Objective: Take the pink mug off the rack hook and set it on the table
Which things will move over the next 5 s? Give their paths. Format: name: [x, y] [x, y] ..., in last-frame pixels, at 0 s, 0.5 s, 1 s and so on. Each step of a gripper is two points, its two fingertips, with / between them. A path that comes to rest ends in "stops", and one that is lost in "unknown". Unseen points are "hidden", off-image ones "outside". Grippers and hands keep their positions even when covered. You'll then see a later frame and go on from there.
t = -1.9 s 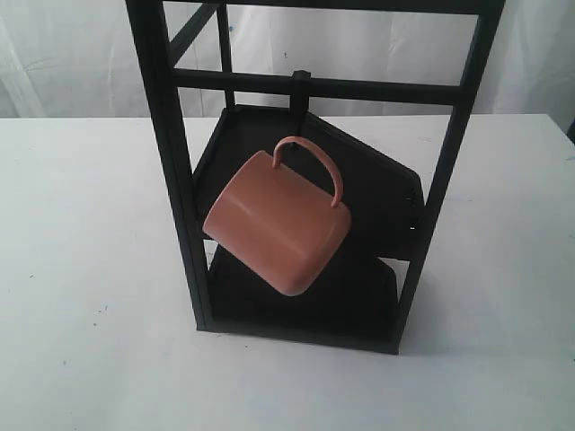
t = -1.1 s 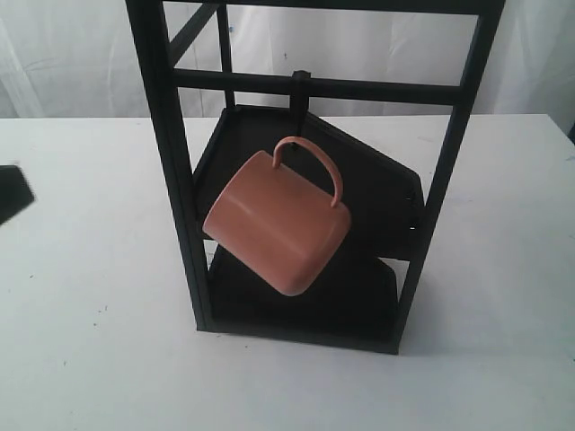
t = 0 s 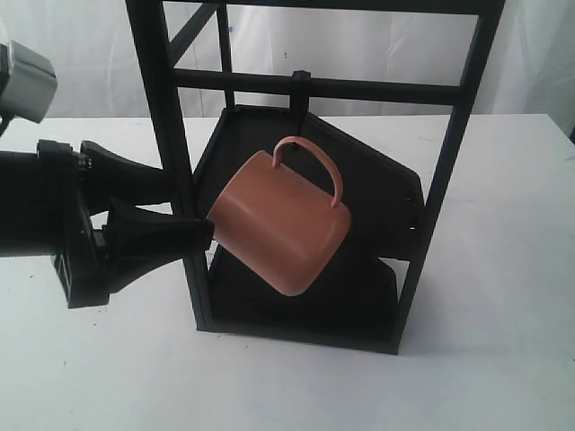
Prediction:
pink mug: [279, 220] [279, 220] [280, 220] [282, 220] [282, 202] [285, 187] [318, 175] [322, 209] [286, 189] hidden hidden
black shelf rack with hook: [310, 181] [310, 181] [310, 181] [310, 181] [310, 174] [310, 172] [314, 166] stops
robot's left gripper: [184, 195]/[219, 235] [218, 216]/[251, 266] [239, 200]/[271, 246] [275, 232]/[308, 285] [298, 241]/[313, 261] [307, 230]/[315, 240] [338, 209]/[344, 221] [341, 259]/[346, 272] [301, 218]/[307, 229] outside outside

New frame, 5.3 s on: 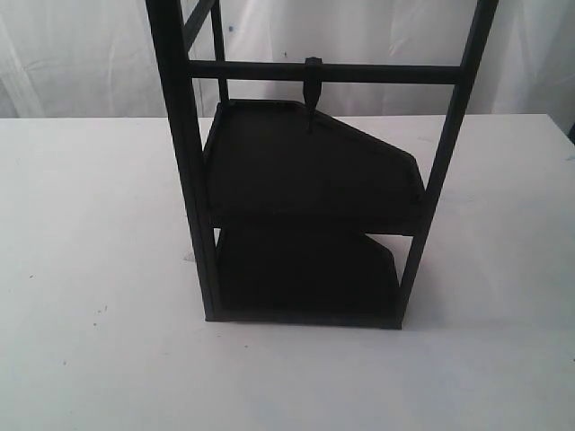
pink mug: hidden hidden [101, 359] [108, 367] [113, 374] stops
robot's left gripper: outside outside [87, 401]/[91, 416] [117, 407]/[122, 420] [121, 417]/[126, 429] [118, 398]/outside [118, 367]/[141, 407] [144, 267]/[146, 270] [113, 204]/[116, 207] [81, 269]/[84, 272] [80, 268]/[83, 272]

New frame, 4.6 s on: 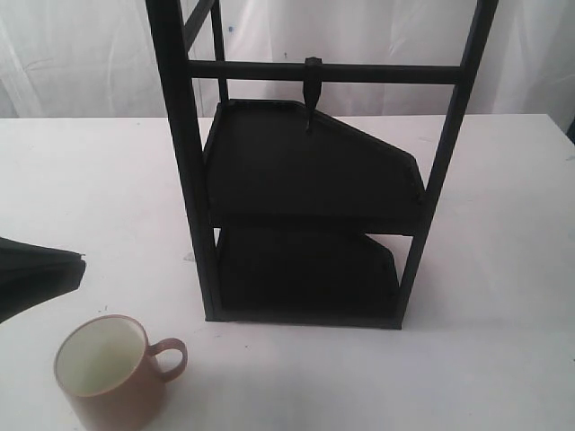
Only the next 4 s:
robot's left gripper: [81, 269]/[84, 272] [76, 266]/[79, 270] [44, 245]/[48, 249] outside outside stops

